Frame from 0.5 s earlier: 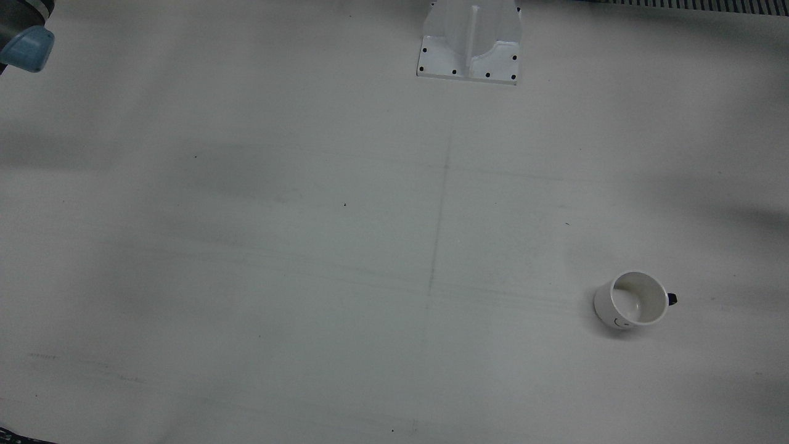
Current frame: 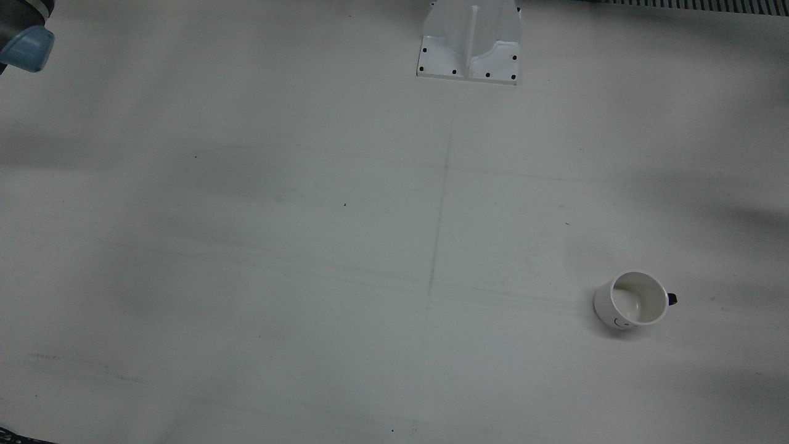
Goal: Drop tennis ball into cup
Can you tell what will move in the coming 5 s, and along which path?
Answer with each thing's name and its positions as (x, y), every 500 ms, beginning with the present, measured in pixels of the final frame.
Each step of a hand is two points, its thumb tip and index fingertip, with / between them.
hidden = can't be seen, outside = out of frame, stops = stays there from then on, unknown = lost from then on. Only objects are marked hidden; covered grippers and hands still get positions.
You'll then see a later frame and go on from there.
yellow tennis ball: hidden hidden (698, 284) (695, 281) (694, 278) (696, 274) (698, 271) (700, 270) (681, 280) (658, 292) (636, 304)
robot hand: outside outside (647, 261)/(668, 295) (645, 259)/(665, 292) (645, 257)/(659, 298) (648, 254)/(652, 312) (651, 252)/(645, 327) (652, 252)/(662, 347) (656, 251)/(669, 352) (660, 249)/(673, 354) (664, 248)/(677, 356)

